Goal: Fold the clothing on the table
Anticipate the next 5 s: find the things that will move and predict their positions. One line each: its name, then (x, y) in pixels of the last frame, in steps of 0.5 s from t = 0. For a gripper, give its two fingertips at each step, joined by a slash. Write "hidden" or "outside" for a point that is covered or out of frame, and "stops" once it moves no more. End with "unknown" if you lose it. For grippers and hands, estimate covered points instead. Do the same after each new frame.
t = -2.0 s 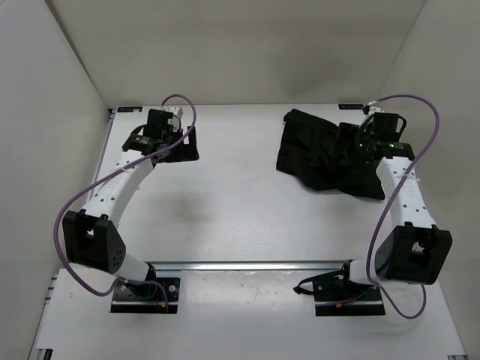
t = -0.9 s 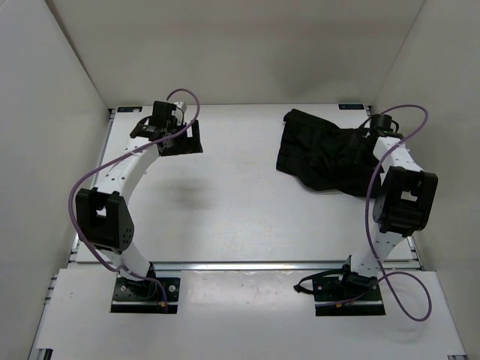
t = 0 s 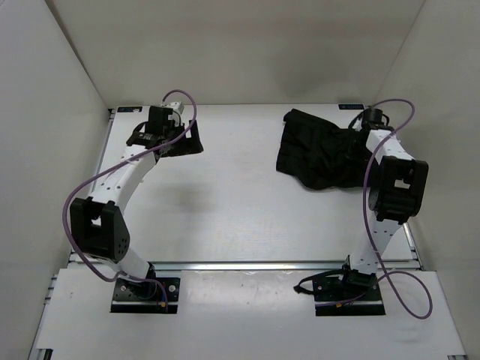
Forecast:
black pleated skirt: (326, 153) (279, 161) (234, 183) (234, 183) (234, 183) (242, 176) (262, 159) (259, 155) (258, 147) (255, 148) (254, 148)
robot's left gripper: (179, 151)/(203, 148) (175, 149)/(200, 147) (175, 155)/(200, 153) (202, 171)/(224, 177) (203, 177)/(224, 183) (206, 175)/(226, 182) (221, 190)/(237, 197) (215, 187)/(230, 195) (218, 194)/(233, 190) (228, 197)/(243, 190) (226, 200)/(235, 195)
robot's right gripper: (348, 160)/(348, 160) (262, 130)/(262, 130) (271, 181)/(290, 180) (297, 161)/(313, 164) (285, 172)/(295, 174) (290, 163)/(290, 163) (267, 106)/(267, 106) (269, 107)/(269, 107) (261, 87)/(261, 87) (257, 93)/(257, 93) (252, 95)/(252, 95)

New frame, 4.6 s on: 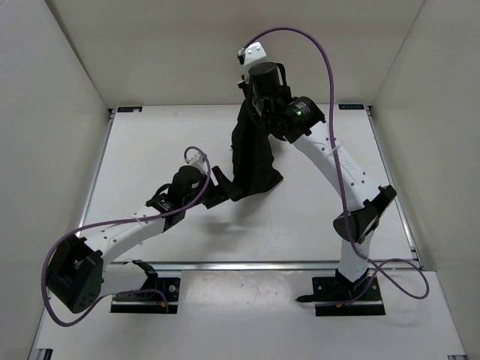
black pleated skirt: (254, 148) (254, 148) (254, 151) (252, 168) (250, 185) (267, 124) (266, 133) (255, 185) (250, 168) (243, 127) (243, 137)
robot's left gripper: (228, 197)/(242, 190) (226, 202)/(232, 198) (224, 199)/(224, 199) (187, 99)/(187, 99) (190, 175)/(190, 175) (207, 83)/(207, 83) (190, 115)/(190, 115) (188, 204)/(188, 204) (204, 193)/(204, 193) (199, 78)/(199, 78) (189, 164)/(189, 164)
robot's right gripper: (255, 93)/(255, 93) (252, 95)/(252, 95) (257, 98)/(257, 98) (315, 81)/(315, 81) (305, 172)/(305, 172) (322, 79)/(322, 79) (319, 125)/(319, 125) (296, 214)/(296, 214) (311, 197)/(311, 197) (325, 71)/(325, 71) (307, 170)/(307, 170)

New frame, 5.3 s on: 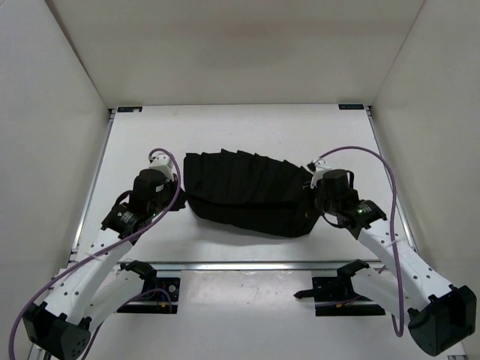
black pleated skirt: (250, 192) (251, 191) (243, 188) (244, 183) (244, 172) (246, 164) (250, 159) (253, 173) (251, 180) (250, 184) (248, 187)
robot's left gripper: (187, 195)/(187, 195) (187, 200)/(187, 200) (186, 200)/(186, 200) (187, 190)/(187, 190) (195, 161)/(195, 161) (195, 128)/(195, 128) (197, 160)/(197, 160) (190, 151)/(190, 151) (205, 160)/(205, 160) (199, 148)/(199, 148) (208, 146)/(208, 146)
robot's right gripper: (297, 206)/(297, 206) (305, 203)/(305, 203) (299, 188)/(299, 188) (300, 184)/(300, 184) (300, 155)/(300, 155) (298, 117)/(298, 117) (295, 164)/(295, 164) (303, 157)/(303, 157) (295, 167)/(295, 167) (292, 162)/(292, 162) (298, 187)/(298, 187)

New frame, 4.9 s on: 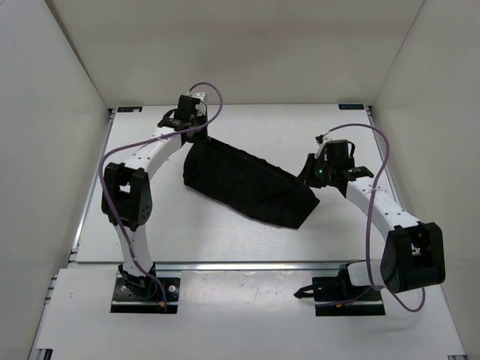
black pleated skirt: (248, 184) (248, 195) (248, 195) (248, 195) (248, 195) (247, 197) (247, 199) (246, 200) (245, 200) (249, 198) (256, 190)
robot's left gripper: (205, 137)/(205, 137) (201, 148)/(219, 148) (201, 137)/(201, 137) (221, 187)/(221, 187) (215, 189)/(215, 189) (214, 196)/(214, 196) (211, 204)/(211, 204) (204, 185)/(204, 185) (199, 198)/(199, 198) (200, 206)/(200, 206) (232, 207)/(232, 207)
robot's right gripper: (297, 181)/(297, 181) (292, 194)/(306, 198) (299, 164)/(299, 164) (276, 212)/(276, 212) (284, 219)/(284, 219) (295, 205)/(295, 205) (300, 171)/(301, 171) (296, 204)/(314, 209) (295, 213)/(311, 219) (304, 212)/(304, 212) (298, 169)/(298, 169)

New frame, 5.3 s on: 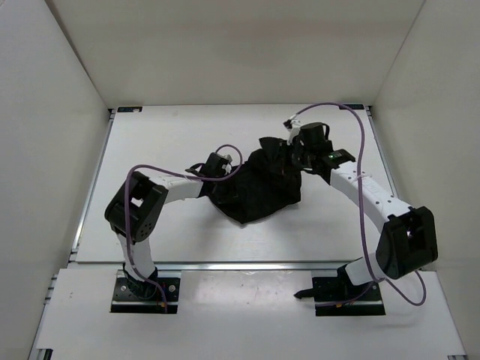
black pleated skirt: (259, 184) (266, 190) (274, 196) (283, 200) (280, 197) (273, 193) (268, 193) (267, 191) (267, 191) (265, 193) (264, 194)
robot's left gripper: (240, 201)/(240, 201) (250, 195)/(250, 195) (256, 201)/(256, 201) (261, 216)/(261, 216) (271, 219)/(271, 219) (265, 207)/(265, 207) (234, 191)/(234, 191) (230, 205)/(230, 205) (237, 215)/(237, 215) (242, 211)/(242, 211) (222, 187)/(222, 187)
robot's right gripper: (271, 169)/(271, 169) (247, 192)/(247, 192) (248, 171)/(248, 171) (282, 177)/(282, 177) (256, 179)/(256, 179) (257, 205)/(257, 205) (250, 182)/(264, 181) (289, 179)/(301, 179) (280, 198)/(282, 197) (257, 203)/(258, 203) (256, 200)/(256, 200)

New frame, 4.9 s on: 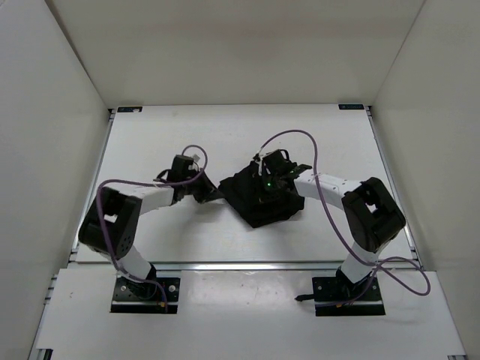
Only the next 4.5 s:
robot's left gripper: (224, 196)/(224, 196) (246, 178)/(246, 178) (267, 201)/(267, 201) (259, 226)/(259, 226) (254, 223)/(254, 223) (243, 181)/(243, 181) (254, 198)/(254, 198) (245, 195)/(245, 195) (208, 166)/(229, 164) (178, 190)/(204, 191)
robot's right gripper: (254, 203)/(254, 203) (266, 155)/(266, 155) (281, 188)/(281, 188) (279, 203)/(279, 203) (283, 197)/(283, 197) (286, 162)/(286, 162) (277, 177)/(277, 177) (280, 170)/(281, 170) (295, 155)/(316, 158) (322, 186)/(346, 194)

